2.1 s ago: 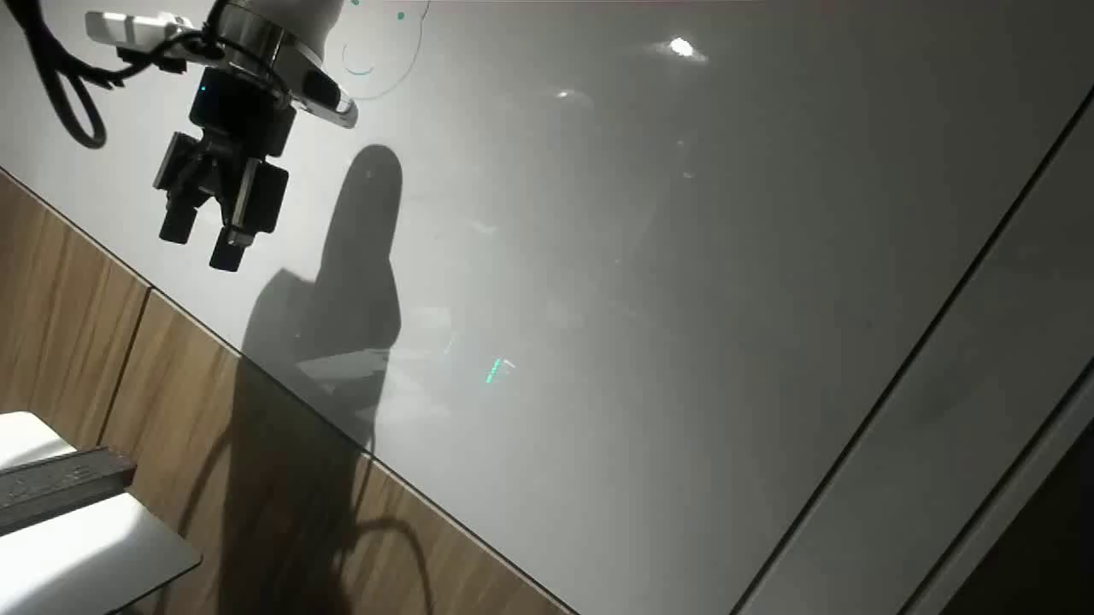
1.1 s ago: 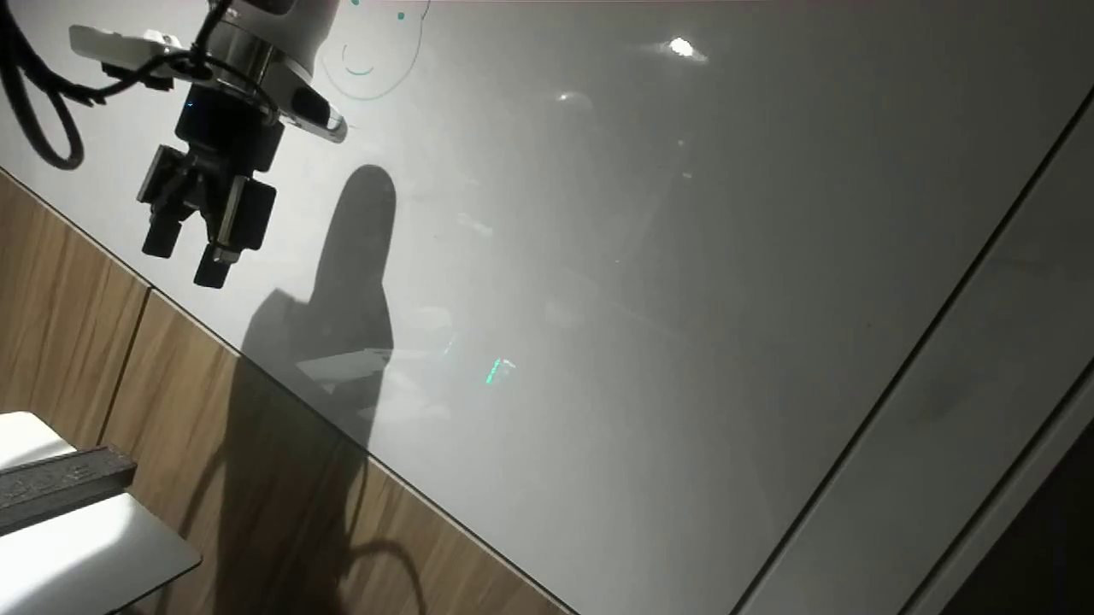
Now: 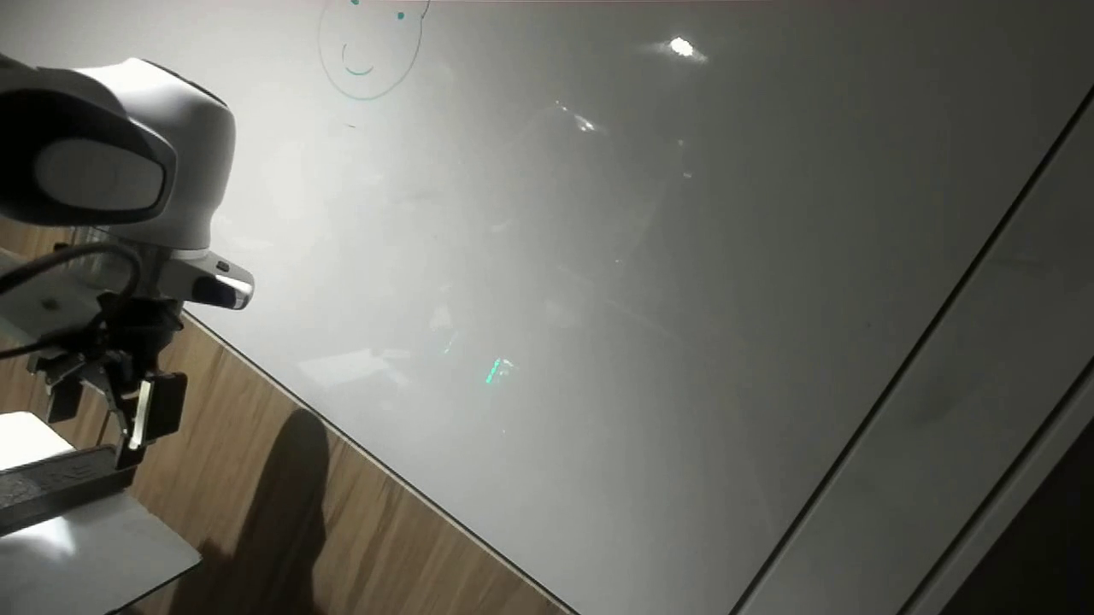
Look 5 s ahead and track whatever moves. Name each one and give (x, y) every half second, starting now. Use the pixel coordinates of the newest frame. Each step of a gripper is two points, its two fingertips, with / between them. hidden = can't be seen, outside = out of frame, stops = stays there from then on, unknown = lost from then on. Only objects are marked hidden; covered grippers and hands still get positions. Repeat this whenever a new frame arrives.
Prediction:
black whiteboard eraser: (55, 489) (55, 489) (55, 489) (55, 489) (55, 489) (50, 486) (40, 481) (29, 476) stops
gripper: (124, 466)/(58, 425) (73, 486)/(22, 442) (79, 488)/(24, 447) (80, 508)/(26, 465) (55, 517)/outside (76, 489)/(15, 452) (144, 470)/(84, 438) (84, 514)/(21, 479) (68, 505)/(1, 473) (93, 460)/(23, 435) (131, 432)/(64, 410)

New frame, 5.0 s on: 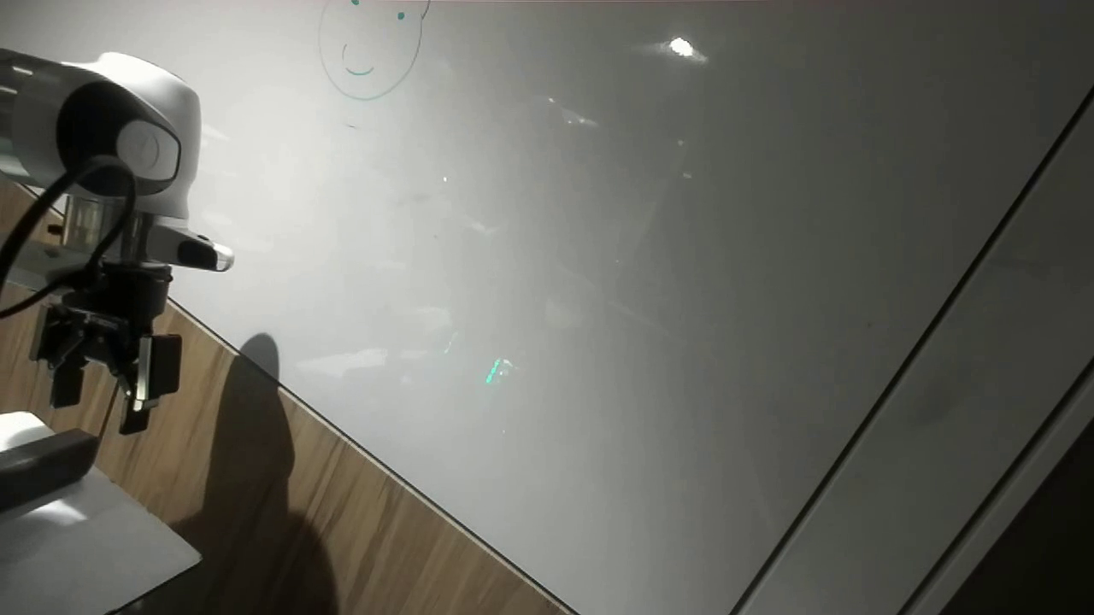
black whiteboard eraser: (32, 470) (33, 470) (34, 472) (44, 483) (49, 512) stops
gripper: (131, 432)/(64, 410) (139, 452)/(76, 428) (106, 481)/(39, 455) (128, 493)/(63, 466) (132, 494)/(62, 471) (96, 502)/(18, 480) (74, 500)/outside (102, 463)/(20, 436) (136, 462)/(53, 434) (137, 485)/(54, 454) (122, 507)/(40, 474)

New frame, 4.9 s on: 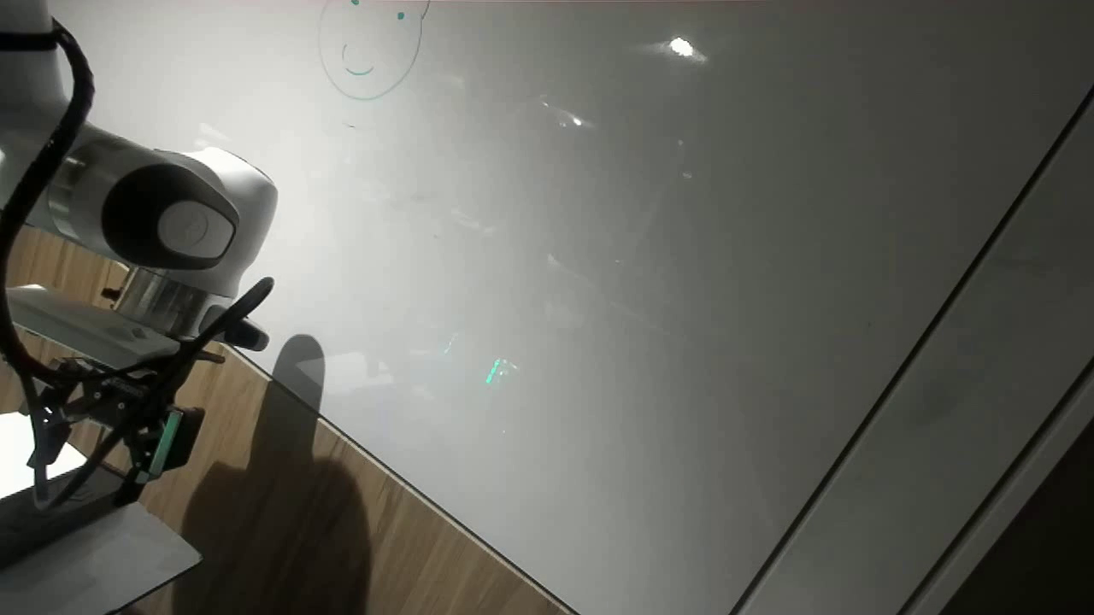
black whiteboard eraser: (55, 516) (55, 516) (55, 516) (54, 515) (53, 514) (57, 519) (50, 501) (31, 463) (41, 379) (76, 254) (115, 150)
gripper: (122, 505)/(39, 473) (113, 527)/(31, 492) (97, 538)/(14, 504) (87, 533)/(0, 500) (102, 521)/(17, 489) (109, 519)/(49, 496) (106, 523)/(58, 505) (55, 502)/outside (69, 372)/(11, 361) (128, 230)/(74, 222) (164, 142)/(114, 134)

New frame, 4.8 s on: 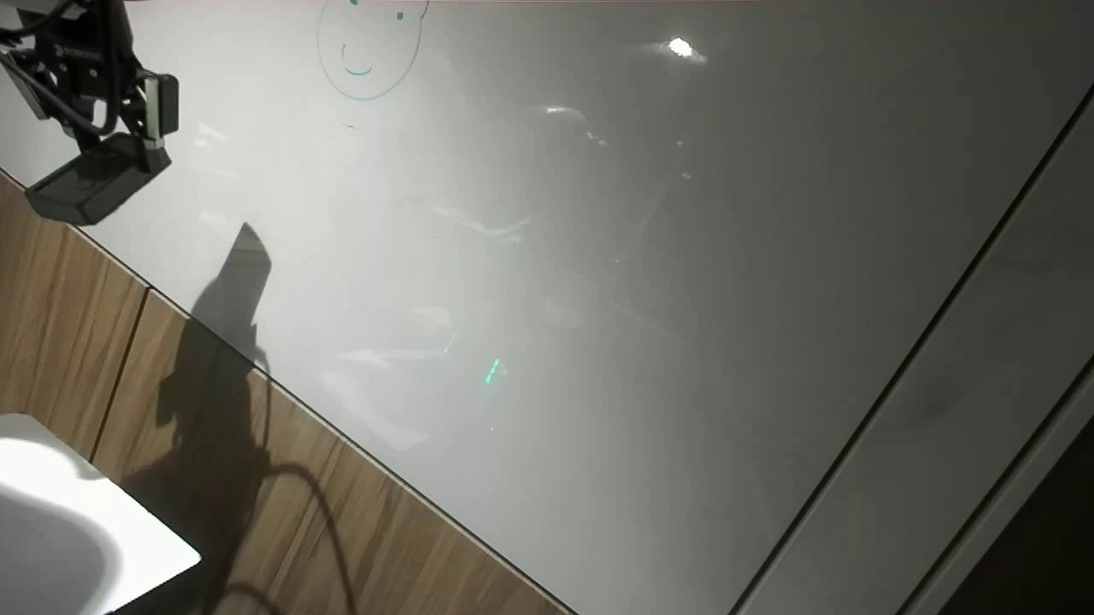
black whiteboard eraser: (97, 179) (140, 105) (170, 31) (219, 9) (281, 22) (301, 12) (315, 3) (326, 19) (308, 62) (291, 104) (280, 124)
gripper: (150, 170)/(98, 162) (185, 103)/(136, 96) (211, 2)/outside outside (331, 16)/(292, 14) (330, 7)/(291, 5) outside outside (338, 89)/(300, 86) (310, 129)/(272, 124) (310, 110)/(272, 105)

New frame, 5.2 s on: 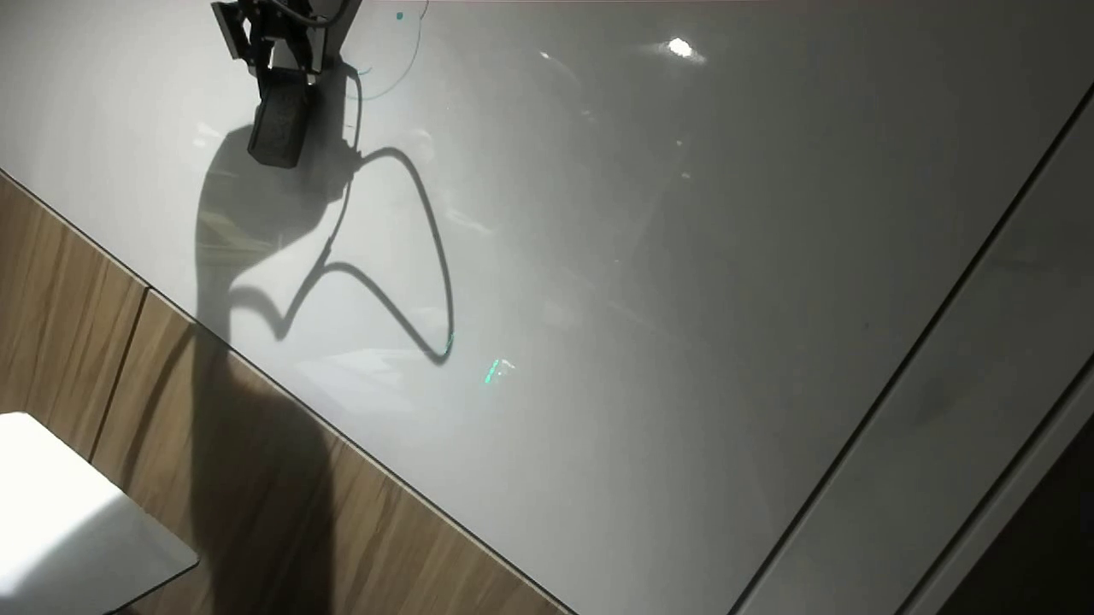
black whiteboard eraser: (280, 118) (275, 15) hidden hidden hidden (319, 100) (361, 113) (369, 86) (373, 46) (372, 7) (387, 5)
gripper: (310, 106)/(272, 101) outside outside outside (327, 48)/(289, 46) (351, 88)/(313, 84) (396, 99)/(359, 96) (409, 90)/(373, 87) (402, 17)/(366, 15) outside outside

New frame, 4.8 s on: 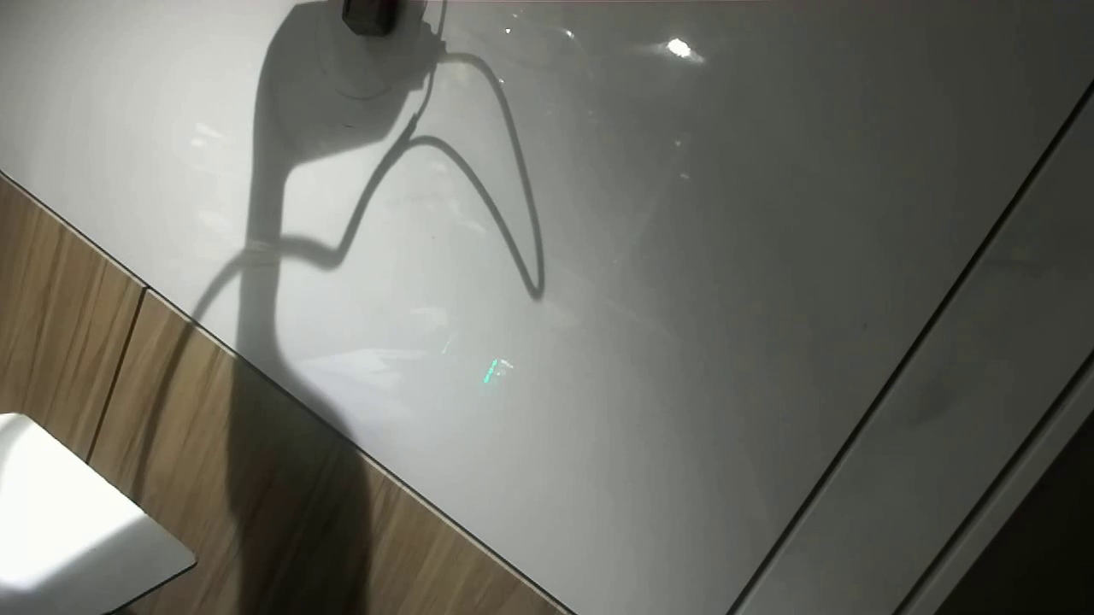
black whiteboard eraser: (373, 5) (408, 5) (399, 32) (385, 61) (336, 77) (322, 76) (330, 41) (338, 6) (310, 27) (281, 55) (288, 65)
gripper: outside outside outside (414, 45)/(377, 43) (365, 66)/(328, 62) (348, 65)/(311, 60) (342, 11)/(305, 7) outside outside (304, 44)/(267, 38) (307, 59)/(270, 56)

